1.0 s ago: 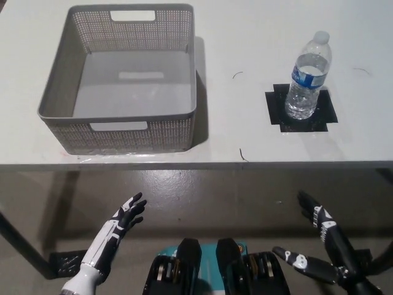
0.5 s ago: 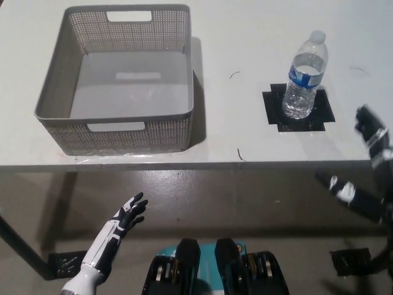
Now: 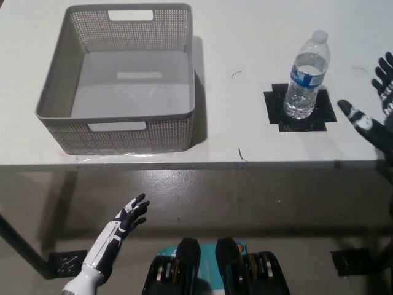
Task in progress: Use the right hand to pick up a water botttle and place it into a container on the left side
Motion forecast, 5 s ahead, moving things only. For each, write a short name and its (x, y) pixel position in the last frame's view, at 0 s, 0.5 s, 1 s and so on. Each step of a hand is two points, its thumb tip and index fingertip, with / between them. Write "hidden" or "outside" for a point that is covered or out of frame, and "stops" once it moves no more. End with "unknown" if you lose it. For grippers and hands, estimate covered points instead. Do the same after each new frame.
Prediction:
clear water bottle with blue label: (308, 77) (308, 77) (298, 74) (282, 68) (286, 63) (228, 3) (135, 20) (161, 60) (128, 52) (141, 44) (141, 44)
left hand: (134, 210)/(144, 195) (133, 212)/(146, 195) (132, 213)/(147, 195) (132, 214)/(147, 196) (132, 213)/(147, 195) (133, 213)/(147, 195) (134, 215)/(150, 197) (135, 214)/(152, 195) (136, 214)/(153, 195) (138, 216)/(155, 197) (138, 218)/(154, 200)
right hand: (339, 102)/(388, 53) (316, 78)/(355, 45) (283, 56)/(314, 33) (270, 45)/(279, 41) (276, 37)/(289, 32) outside outside (146, 28)/(167, 12) (128, 57)/(165, 20) (123, 36)/(172, 0) (200, 107)/(236, 53)

